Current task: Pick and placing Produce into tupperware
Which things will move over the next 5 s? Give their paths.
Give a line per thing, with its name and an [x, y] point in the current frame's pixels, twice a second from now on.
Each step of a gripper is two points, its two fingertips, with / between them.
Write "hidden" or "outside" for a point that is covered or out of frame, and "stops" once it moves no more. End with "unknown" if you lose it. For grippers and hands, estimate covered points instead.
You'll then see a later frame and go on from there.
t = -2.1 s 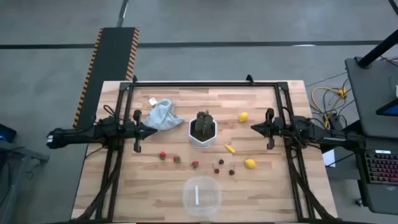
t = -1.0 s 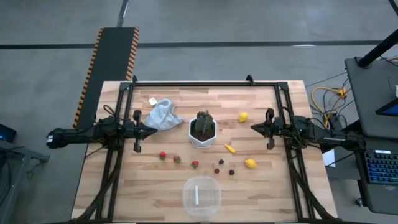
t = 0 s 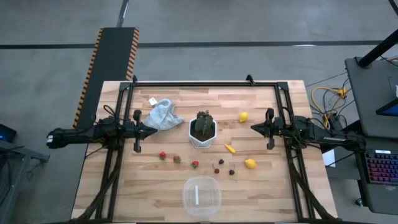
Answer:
robot's right gripper: [251, 127]/[251, 127] [251, 127]/[251, 127] [251, 127]/[251, 127] [251, 127]/[251, 127] [253, 125]/[253, 123] [263, 140]/[260, 132] [259, 143]/[258, 136] [263, 153]/[264, 147] [257, 161]/[258, 154] [251, 166]/[254, 156] [251, 166]/[254, 156]

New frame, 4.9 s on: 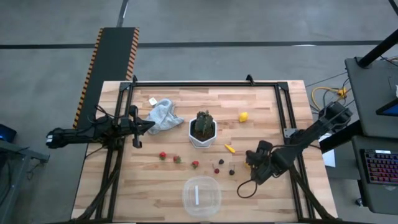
yellow lemon: [251, 164] hidden hidden hidden hidden hidden [229, 170] [210, 187] hidden hidden hidden
robot's right gripper: [251, 166]/[254, 156] [249, 167]/[252, 157] [249, 166]/[251, 156] [249, 165]/[251, 157] [249, 165]/[251, 158] [242, 166]/[244, 158] [226, 175]/[226, 166] [210, 192]/[209, 183] [205, 193]/[205, 185] stops

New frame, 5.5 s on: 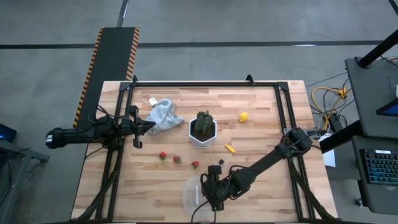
yellow baby corn: [230, 149] [230, 149] hidden [230, 149] [230, 149] [230, 149] [230, 149] [228, 149] [228, 148] [229, 148] [221, 160]
robot's right gripper: [206, 194]/[205, 182] [202, 187]/[202, 175] [219, 156]/[221, 146] [236, 141]/[240, 132] [232, 149]/[236, 141] [230, 153]/[233, 145] [228, 154]/[232, 146] [229, 153]/[231, 148] [231, 150]/[231, 149] [230, 149]/[230, 149] [222, 159]/[222, 159]

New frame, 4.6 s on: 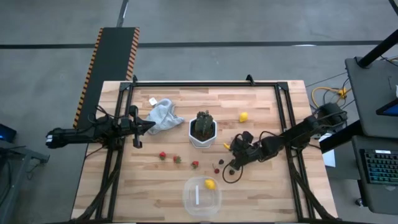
yellow baby corn: [229, 147] [220, 162] [208, 181] [202, 186] [200, 185] [200, 186] [200, 187] [200, 189] stops
robot's right gripper: [229, 149]/[229, 149] [221, 162]/[221, 162] [211, 182]/[211, 182] [205, 187]/[205, 187] [204, 185]/[204, 185] [203, 186]/[203, 186] [204, 187]/[204, 187] [204, 188]/[204, 186] [203, 187]/[203, 182] [216, 166]/[216, 161] [238, 147]/[241, 142]

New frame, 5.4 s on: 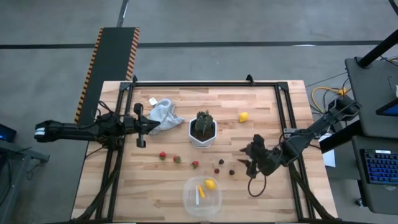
dark cherry: [232, 172] [232, 172] [232, 172] [232, 172] [233, 173] [233, 173] [230, 174] [219, 182] hidden hidden hidden
robot's right gripper: [237, 159]/[240, 151] [235, 173]/[236, 163] [231, 178]/[232, 169] [230, 178]/[231, 169] [231, 177]/[232, 169] [232, 174]/[232, 170] [229, 176]/[229, 172] [218, 184]/[218, 180] [209, 192]/[209, 188] stops

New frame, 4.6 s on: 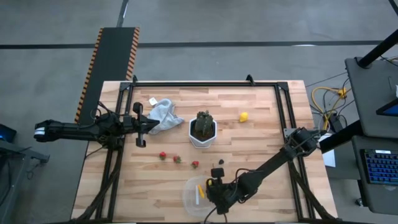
robot's right gripper: [208, 193]/[207, 188] [208, 194]/[208, 188] [208, 193]/[208, 185] [216, 171]/[217, 164] [228, 150]/[230, 143] [239, 120]/[247, 113] [238, 109]/[249, 105] [236, 115]/[248, 113] [237, 114]/[248, 113] [237, 117]/[248, 116] [237, 118]/[248, 117]

